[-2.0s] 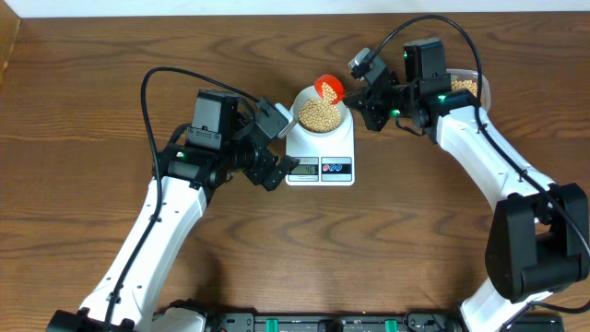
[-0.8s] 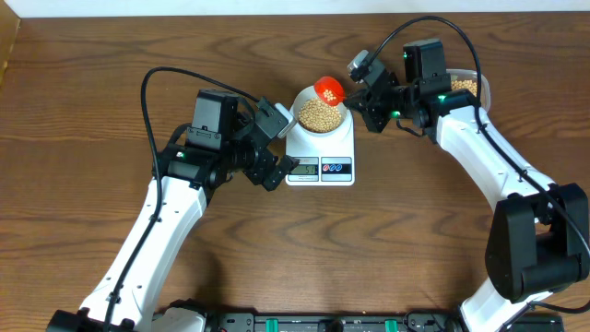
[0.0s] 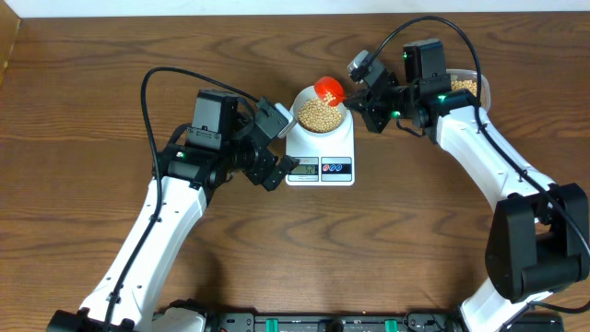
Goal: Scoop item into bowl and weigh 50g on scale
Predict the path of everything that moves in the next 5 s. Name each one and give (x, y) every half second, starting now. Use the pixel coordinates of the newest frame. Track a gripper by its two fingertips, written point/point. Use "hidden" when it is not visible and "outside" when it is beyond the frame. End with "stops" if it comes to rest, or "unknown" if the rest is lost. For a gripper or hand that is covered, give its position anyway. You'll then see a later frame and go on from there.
red scoop: (331, 92) (333, 93) (330, 95) (326, 96) (329, 101) (327, 104) (321, 111) (316, 114) (317, 112) (320, 107) (324, 102)
robot's right gripper: (346, 102)/(346, 102) (346, 103)/(346, 103) (345, 103)/(345, 103) (335, 106)/(335, 106) (341, 109)/(341, 109) (336, 114)/(336, 114) (330, 120)/(330, 120) (325, 123)/(325, 123) (333, 114)/(333, 114) (337, 108)/(337, 108) (337, 108)/(337, 108)

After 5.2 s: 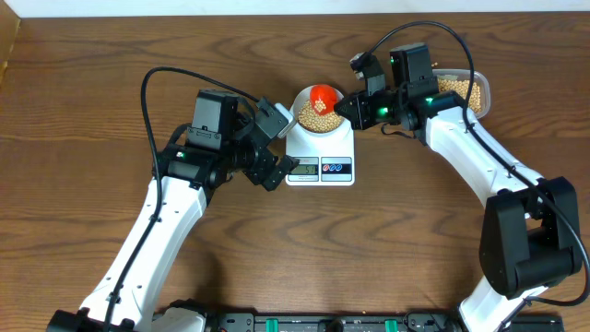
red scoop: (325, 101) (329, 101) (323, 105) (324, 106) (321, 108) (317, 110) (315, 110) (316, 106) stops
robot's right gripper: (336, 107)/(336, 107) (340, 107)/(340, 107) (331, 113)/(331, 113) (332, 115)/(332, 115) (322, 121)/(322, 121) (316, 125)/(316, 125) (325, 118)/(325, 118) (329, 111)/(329, 111) (328, 111)/(328, 111) (328, 111)/(328, 111) (340, 112)/(340, 112)

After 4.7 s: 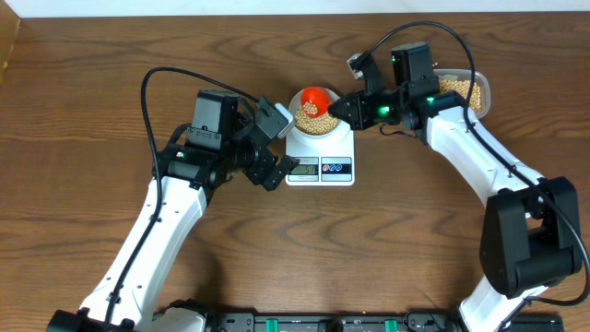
red scoop: (317, 103) (321, 106) (324, 109) (320, 111) (328, 104) (327, 99) (332, 102) (325, 106) (324, 107) (323, 109) (317, 113)
robot's right gripper: (331, 109)/(331, 109) (346, 113)/(346, 113) (334, 119)/(334, 119) (330, 119)/(330, 119) (342, 110)/(342, 110) (338, 105)/(338, 105) (343, 108)/(343, 108) (333, 118)/(333, 118) (335, 117)/(335, 117) (330, 123)/(330, 123) (324, 126)/(324, 126)

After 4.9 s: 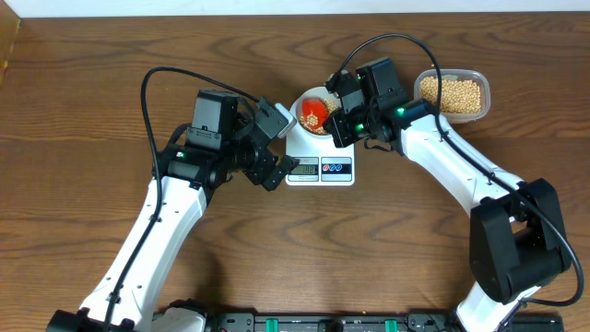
red scoop: (316, 114) (320, 109) (321, 102) (330, 93) (372, 71) (427, 77) (461, 77) (466, 77) (428, 79) (379, 82) (338, 88)
robot's right gripper: (325, 126)/(325, 126) (331, 119)/(331, 119) (332, 117)/(332, 117) (342, 103)/(342, 103) (385, 85)/(385, 85) (437, 91)/(437, 91) (460, 95)/(460, 95) (469, 95)/(469, 95) (434, 85)/(434, 85) (374, 92)/(374, 92) (347, 102)/(347, 102)

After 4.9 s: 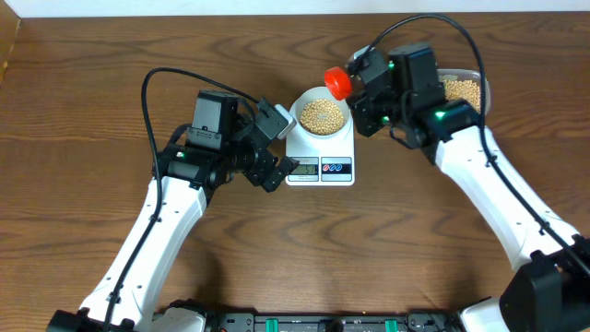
red scoop: (340, 85) (331, 99) (326, 108) (325, 110) (322, 112) (324, 109) (325, 107) (318, 112) (315, 113) (321, 110) (323, 104)
robot's right gripper: (349, 101)/(349, 101) (335, 116)/(335, 116) (335, 121)/(335, 121) (335, 125)/(335, 125) (329, 127)/(329, 127) (338, 119)/(338, 119) (342, 116)/(342, 116) (327, 125)/(327, 125) (328, 124)/(328, 124) (333, 120)/(333, 120) (330, 117)/(330, 117)

